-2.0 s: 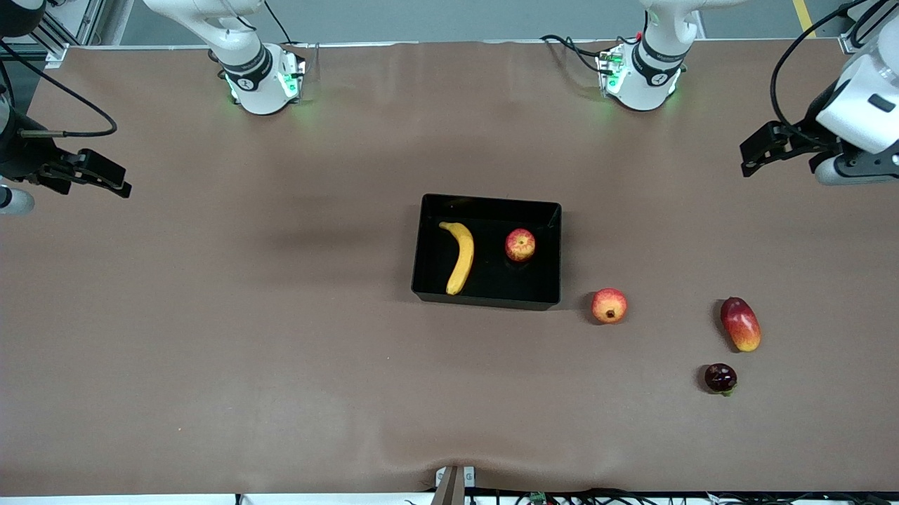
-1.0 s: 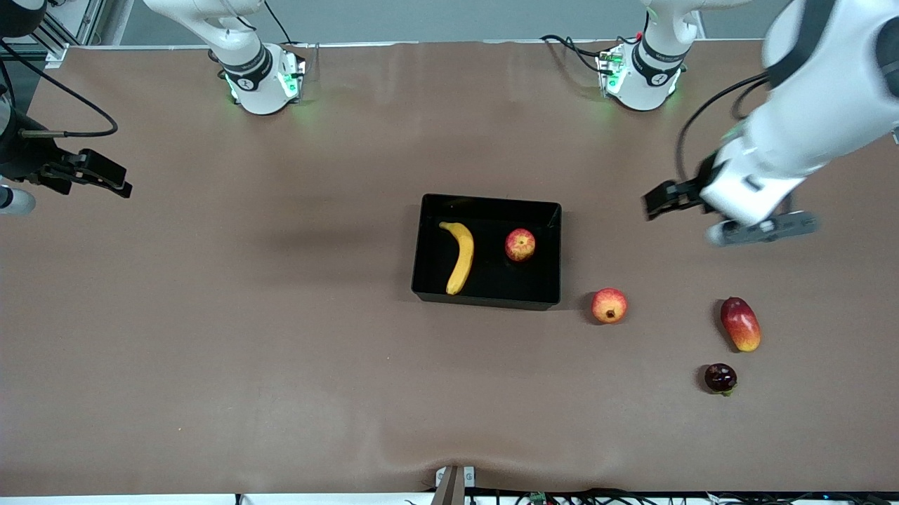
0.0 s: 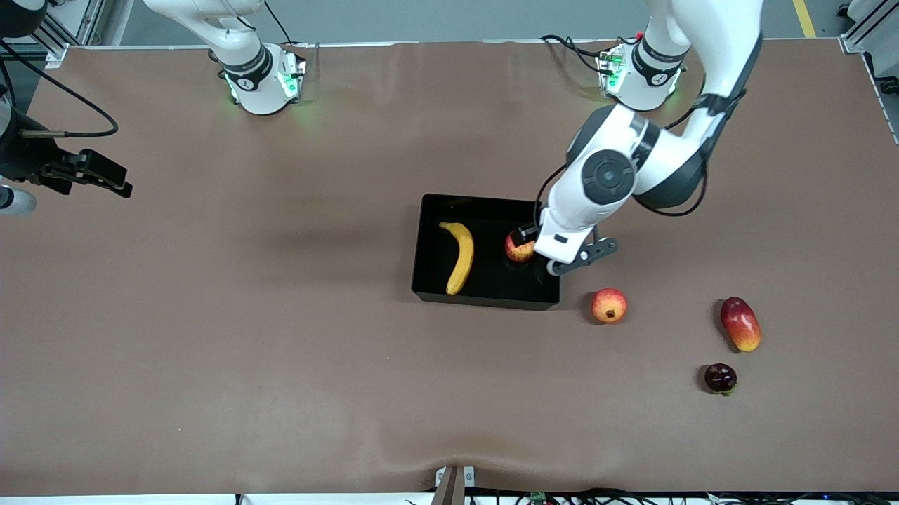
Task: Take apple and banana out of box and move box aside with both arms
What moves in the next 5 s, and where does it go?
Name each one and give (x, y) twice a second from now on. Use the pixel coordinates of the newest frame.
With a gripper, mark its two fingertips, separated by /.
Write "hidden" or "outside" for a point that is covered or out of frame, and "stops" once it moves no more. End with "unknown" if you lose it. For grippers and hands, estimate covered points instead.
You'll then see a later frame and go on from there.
red-yellow apple: (520, 244) (520, 244) hidden hidden hidden hidden (663, 271) (678, 300) (672, 331) (661, 343) (661, 347)
robot's left gripper: (523, 240)/(561, 224) (505, 243)/(540, 227) (504, 251)/(537, 234) (505, 252)/(529, 239) (515, 259)/(539, 247) (576, 258)/(605, 244) (656, 278)/(684, 263) (668, 307)/(694, 294) (664, 336)/(690, 324) (650, 349)/(674, 339) (648, 354)/(682, 340)
robot's right gripper: (73, 190)/(129, 193) (73, 190)/(129, 193) (73, 190)/(129, 193) (73, 190)/(129, 193) (73, 190)/(129, 193) (73, 190)/(129, 193) (73, 190)/(129, 193) (73, 190)/(129, 193) (126, 222)/(180, 220) (173, 247)/(224, 242) (188, 254)/(238, 248)

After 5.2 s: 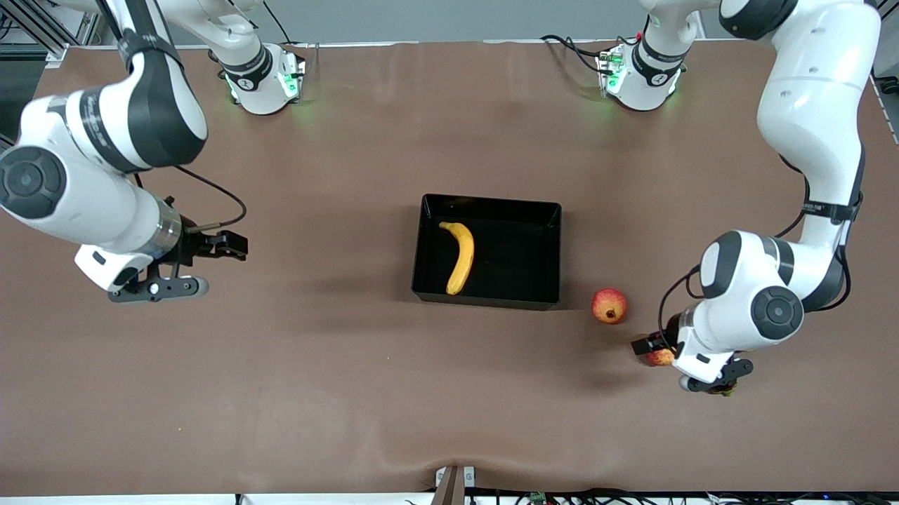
yellow banana: (461, 257) (461, 257) (461, 257) (461, 257) (461, 257) (459, 261) (478, 275) (520, 292) (612, 302) (674, 304) (687, 304)
robot's left gripper: (638, 346)/(674, 333) (551, 311)/(589, 295) (464, 264)/(502, 253) (448, 252)/(484, 248) (452, 249)/(478, 248) (459, 254)/(473, 253) (451, 266)/(467, 265) (510, 280)/(528, 278) (610, 296)/(628, 292) (686, 296)/(702, 291) (683, 299)/(697, 294)
robot's right gripper: (193, 261)/(242, 255) (201, 267)/(249, 262) (205, 271)/(252, 266) (210, 273)/(256, 268) (212, 275)/(259, 269) (249, 278)/(293, 273) (284, 277)/(327, 271) (318, 283)/(359, 275) (363, 284)/(403, 276) (399, 275)/(437, 268) (401, 273)/(439, 266)

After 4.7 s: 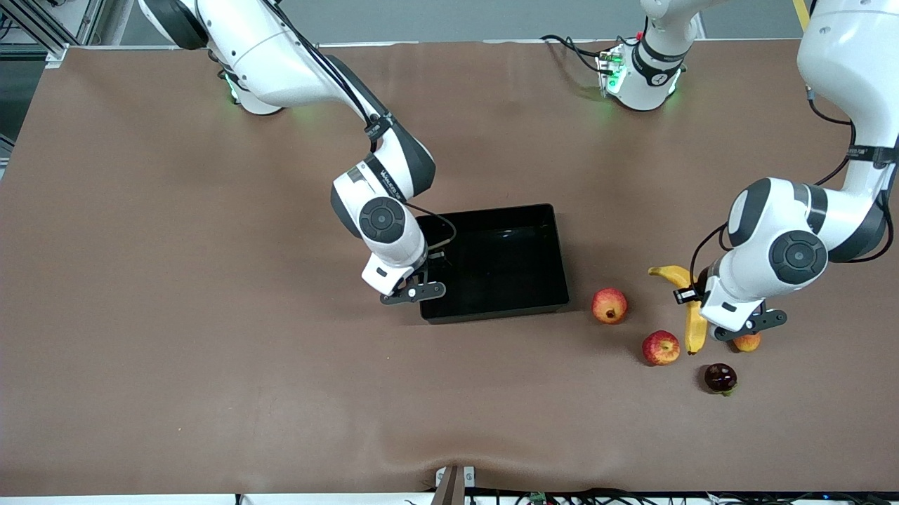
black rectangular box: (492, 262) (491, 264) (490, 265) (482, 271) (400, 293) (301, 291) (249, 285) (220, 285) (202, 285) stops
robot's left gripper: (683, 297)/(699, 292) (682, 299)/(696, 294) (683, 301)/(698, 295) (689, 318)/(726, 304) (721, 319)/(766, 304) (743, 299)/(795, 286) (753, 265)/(810, 252) (747, 245)/(807, 234) (730, 214)/(791, 206) (753, 196)/(814, 190) (766, 186)/(828, 181)
robot's right gripper: (401, 274)/(438, 267) (402, 273)/(438, 267) (412, 273)/(428, 271) (414, 276)/(415, 276) (326, 293)/(327, 293) (225, 286)/(226, 286) (159, 284)/(161, 284) (140, 284)/(141, 284) (141, 280)/(148, 281) (101, 304)/(137, 301) (93, 273)/(143, 269)

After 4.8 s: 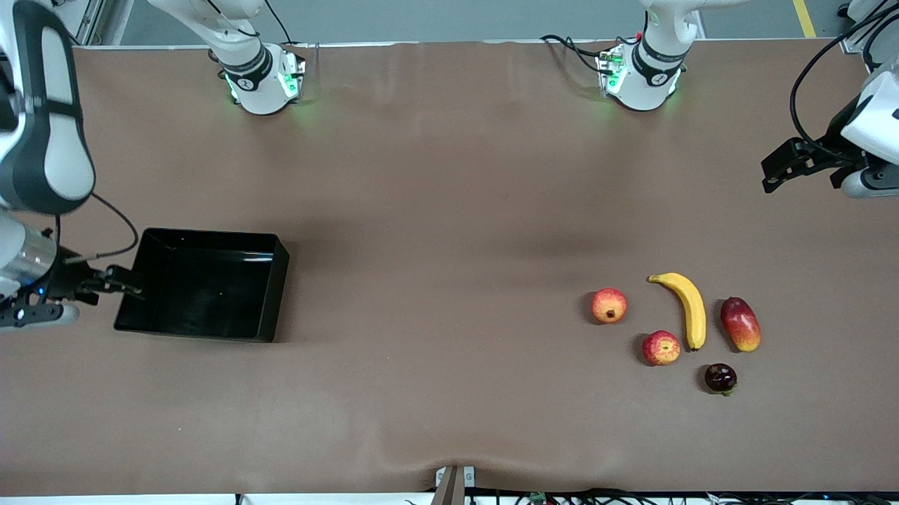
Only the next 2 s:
robot's left gripper: (766, 189)/(827, 185) (762, 177)/(825, 173) (758, 172)/(819, 170) (760, 172)/(822, 169) (754, 178)/(815, 176)
robot's right gripper: (98, 300)/(143, 294) (74, 221)/(127, 219) (58, 175)/(111, 177) (37, 174)/(94, 176) (36, 177)/(94, 179)

